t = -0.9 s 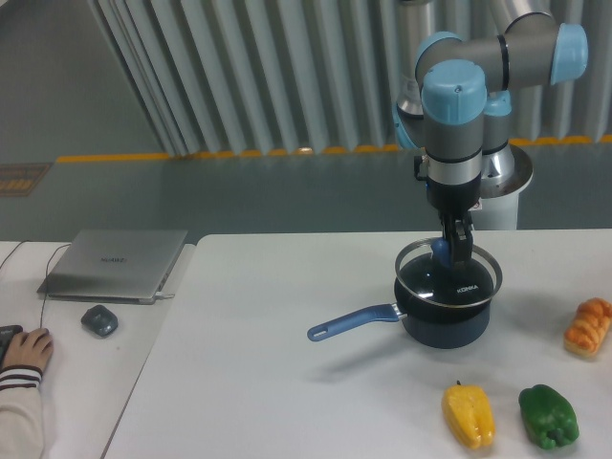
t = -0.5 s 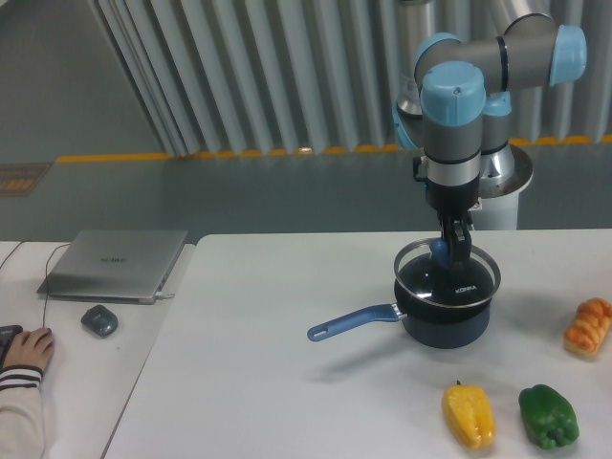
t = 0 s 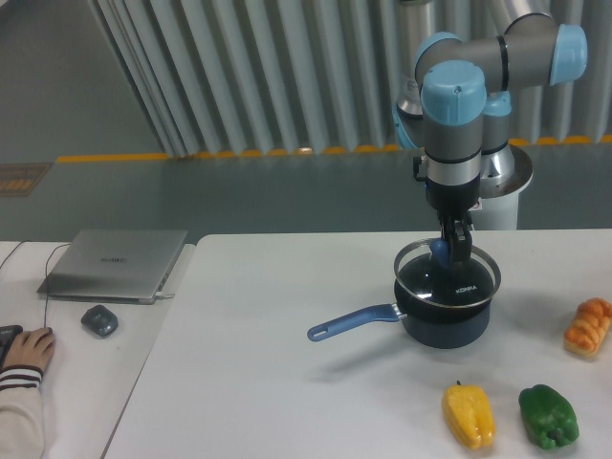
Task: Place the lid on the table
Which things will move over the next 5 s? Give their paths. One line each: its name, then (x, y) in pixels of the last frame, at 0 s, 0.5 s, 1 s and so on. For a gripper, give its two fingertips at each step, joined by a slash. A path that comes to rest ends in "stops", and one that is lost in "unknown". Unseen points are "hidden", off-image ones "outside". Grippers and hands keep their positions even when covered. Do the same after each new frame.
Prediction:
glass lid with blue knob: (447, 273) (452, 274) (470, 276) (508, 281) (539, 293) (555, 313) (559, 327) (558, 336) (555, 337) (545, 343) (549, 347)
gripper: (455, 266)/(448, 244) (459, 267)/(451, 245) (479, 269)/(470, 247) (518, 272)/(509, 251) (549, 283)/(538, 261) (572, 305)/(559, 282) (574, 326)/(561, 303) (573, 331)/(561, 307) (569, 331)/(557, 307) (550, 340)/(540, 315) (549, 344)/(534, 311)

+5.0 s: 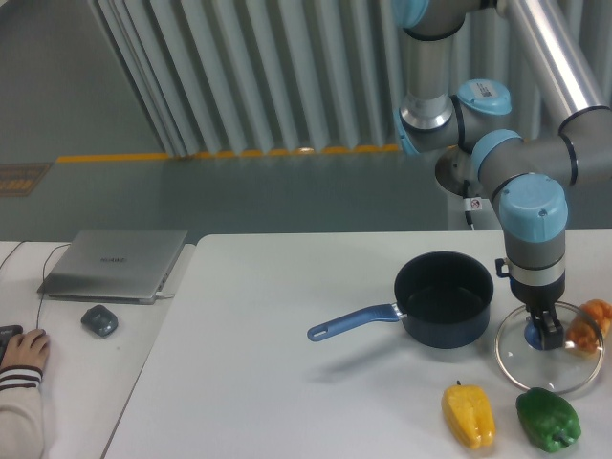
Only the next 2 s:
gripper: (549, 344)/(534, 311) (544, 348)/(528, 311) (533, 341)/(514, 300) (519, 315)/(500, 276) (516, 305)/(497, 266)

